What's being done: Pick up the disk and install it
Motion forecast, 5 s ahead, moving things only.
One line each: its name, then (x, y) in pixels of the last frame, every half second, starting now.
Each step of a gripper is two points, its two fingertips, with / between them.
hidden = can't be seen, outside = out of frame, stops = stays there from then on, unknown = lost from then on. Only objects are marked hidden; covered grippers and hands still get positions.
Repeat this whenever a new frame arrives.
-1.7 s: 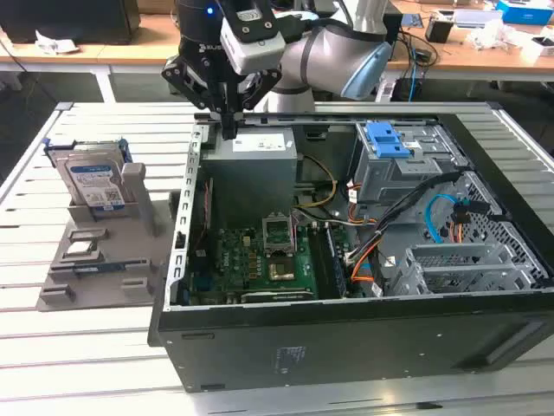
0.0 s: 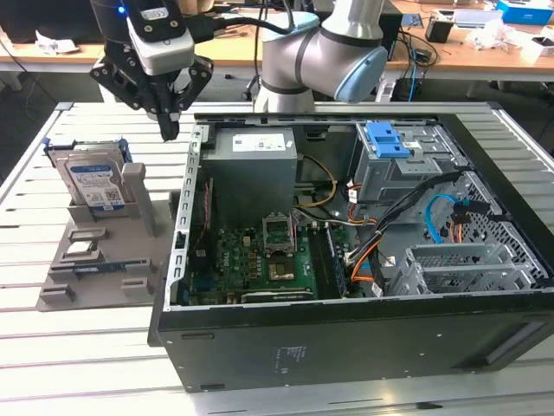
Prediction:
gripper: (185, 137)/(185, 137) (167, 137)/(167, 137) (160, 137)/(160, 137) (153, 137)/(153, 137) (145, 137)/(145, 137) (137, 137)/(136, 137) (129, 137)/(129, 137) (121, 137)/(121, 137) (112, 137)/(112, 137) (102, 138)/(102, 138) (96, 137)/(96, 137)

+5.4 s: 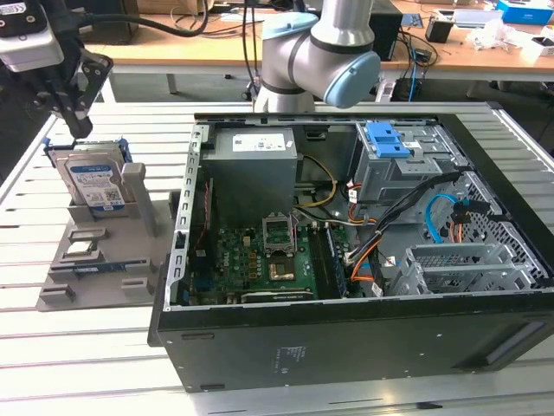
gripper: (89, 135)/(89, 135) (74, 135)/(74, 135) (60, 134)/(60, 134) (46, 131)/(45, 131) (41, 130)/(41, 130) stops

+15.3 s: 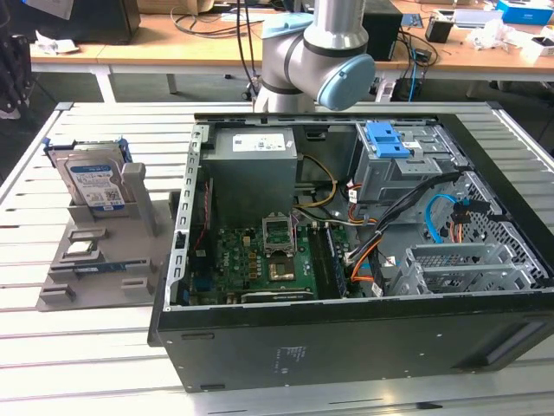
gripper: (30, 132)/(30, 132) (31, 130)/(29, 133) (35, 122)/(23, 140) (37, 118)/(20, 142) (39, 115)/(22, 139) (41, 111)/(25, 135) (43, 109)/(27, 132) (45, 106)/(29, 129) (47, 103)/(32, 126) (49, 101)/(34, 123) (51, 103)/(37, 124)

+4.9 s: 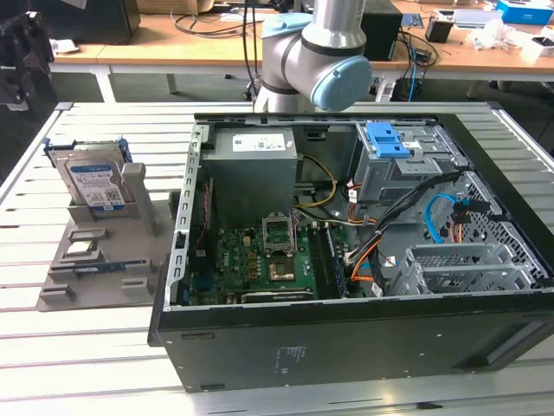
gripper: (50, 102)/(36, 123) (53, 106)/(38, 128) (56, 113)/(42, 135) (59, 117)/(47, 139) (63, 120)/(52, 141) (66, 121)/(56, 143) (69, 122)/(59, 144) (71, 126)/(61, 148) (74, 132)/(64, 154) (76, 136)/(67, 158) (78, 138)/(70, 160)

